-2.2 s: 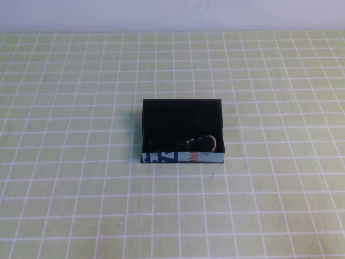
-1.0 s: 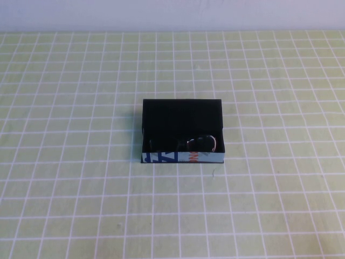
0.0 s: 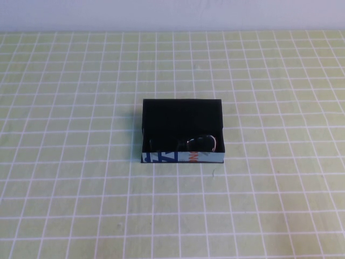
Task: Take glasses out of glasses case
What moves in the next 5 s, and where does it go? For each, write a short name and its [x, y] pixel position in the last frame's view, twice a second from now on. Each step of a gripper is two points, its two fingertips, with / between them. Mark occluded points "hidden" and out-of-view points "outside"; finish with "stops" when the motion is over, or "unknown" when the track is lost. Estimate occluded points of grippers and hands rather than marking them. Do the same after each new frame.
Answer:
robot's right gripper: outside outside [279, 191]/[279, 191] [189, 163]/[189, 163] [183, 150]/[182, 138] [181, 148]/[181, 136] [182, 148]/[182, 136] [181, 143]/[181, 131] [183, 143]/[183, 131] [184, 144]/[184, 132] [182, 146]/[182, 128]

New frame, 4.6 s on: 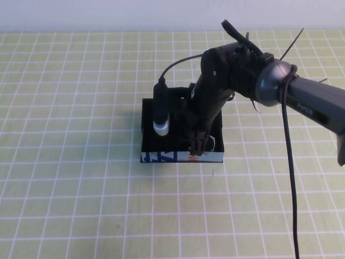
black-framed glasses: [182, 144] [182, 142] [182, 142] [182, 142] [182, 142] [182, 141] [182, 141] [184, 137] [202, 127] [267, 138] [290, 157]
robot's right gripper: [183, 144]/[183, 132] [182, 147]/[182, 129] [182, 147]/[183, 129] [180, 143]/[180, 126] [181, 147]/[181, 131] [181, 148]/[180, 131] [182, 150]/[181, 135] [181, 142]/[181, 138] [184, 123]/[186, 120] [274, 142]/[278, 142] [283, 155]/[286, 155]

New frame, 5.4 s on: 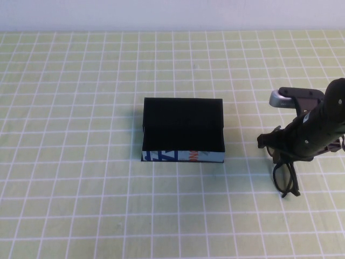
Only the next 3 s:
robot's right gripper: [276, 160]/[280, 160] [272, 155]/[289, 155] [317, 154]/[318, 154] outside outside outside outside

